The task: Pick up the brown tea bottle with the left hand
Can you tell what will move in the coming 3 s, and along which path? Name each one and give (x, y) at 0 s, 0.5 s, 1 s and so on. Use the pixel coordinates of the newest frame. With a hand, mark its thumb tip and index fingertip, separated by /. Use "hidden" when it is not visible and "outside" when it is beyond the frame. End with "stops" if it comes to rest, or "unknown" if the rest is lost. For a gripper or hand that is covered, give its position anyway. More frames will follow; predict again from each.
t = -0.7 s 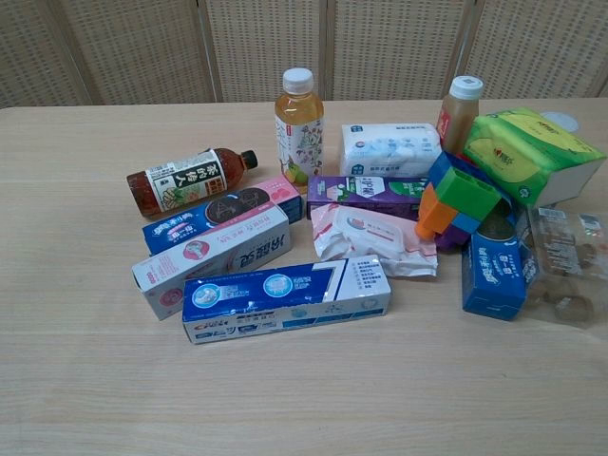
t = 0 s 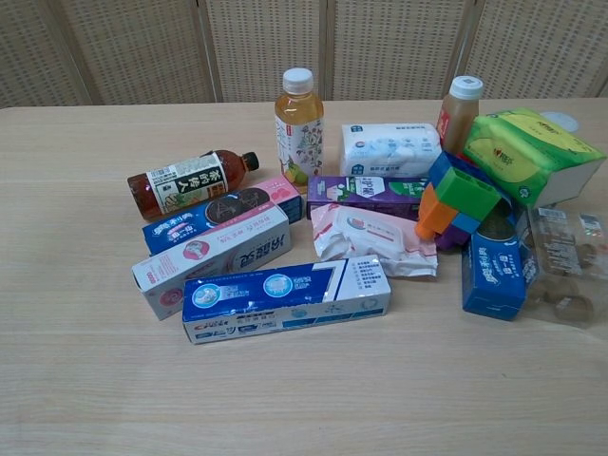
brown tea bottle: (191, 183) (191, 183) (191, 183) (192, 183) (180, 158) (140, 100) (46, 2)
left robot hand: outside (70, 168)/(86, 95) (153, 188)/(161, 125) (194, 196)/(195, 146) (195, 171)/(187, 127) (181, 136)/(164, 92) outside

